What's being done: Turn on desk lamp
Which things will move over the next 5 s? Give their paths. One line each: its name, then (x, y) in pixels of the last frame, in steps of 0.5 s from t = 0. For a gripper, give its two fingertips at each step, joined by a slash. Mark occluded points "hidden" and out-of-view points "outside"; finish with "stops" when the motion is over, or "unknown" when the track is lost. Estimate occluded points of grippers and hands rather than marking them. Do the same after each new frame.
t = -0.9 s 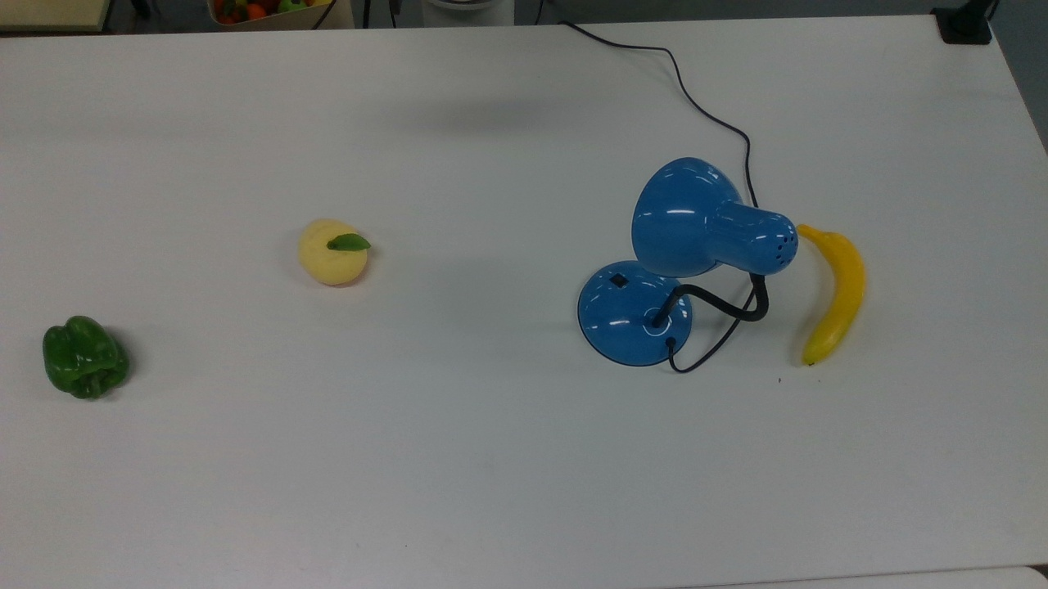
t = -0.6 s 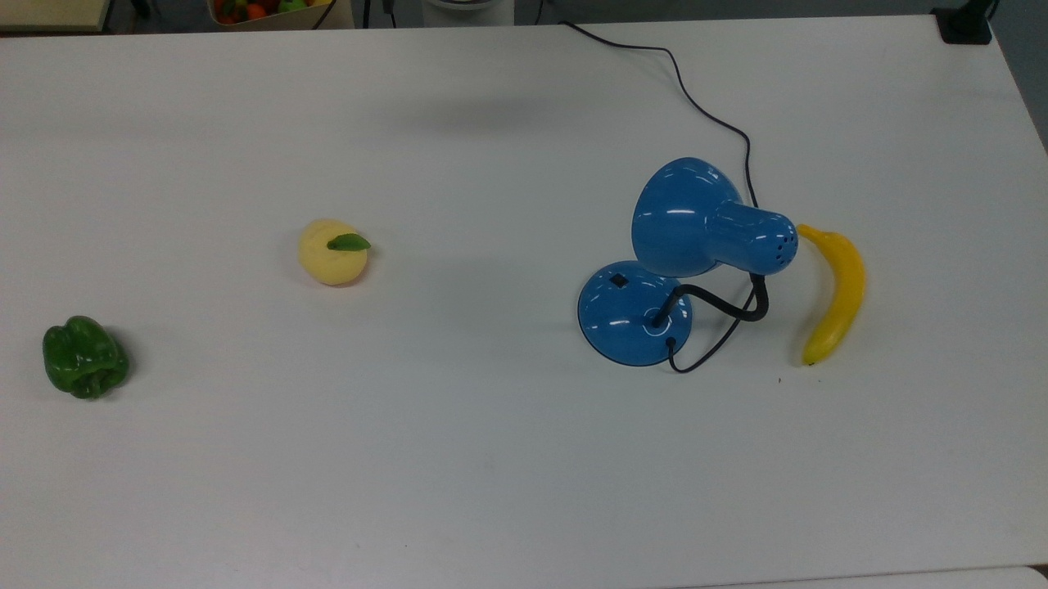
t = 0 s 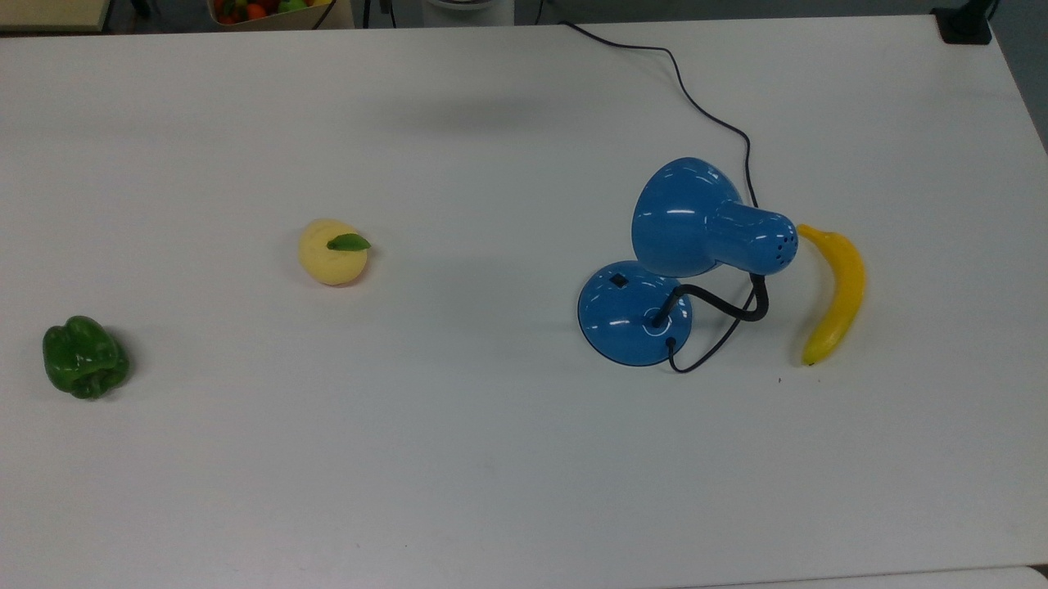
black robot gripper: outside outside outside (449, 126)/(457, 126) (486, 161)/(494, 161) (552, 218)/(560, 217) (590, 255)/(598, 253) (606, 272)/(613, 270) (614, 281)/(621, 279) (618, 287)/(625, 285) (622, 294)/(628, 292)

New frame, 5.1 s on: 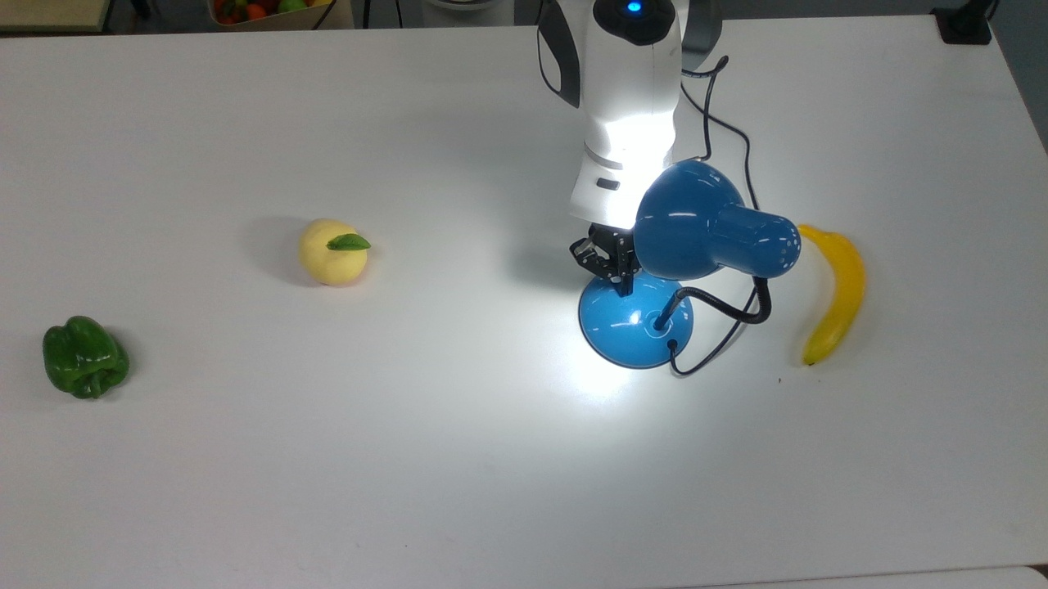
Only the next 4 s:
black robot gripper: (622, 294)/(629, 293) (622, 294)/(629, 293) (585, 264)/(592, 262) (476, 198)/(482, 198) (403, 109)/(411, 110) (365, 57)/(373, 59) (370, 46)/(378, 47) (351, 42)/(394, 49) (319, 28)/(413, 42)

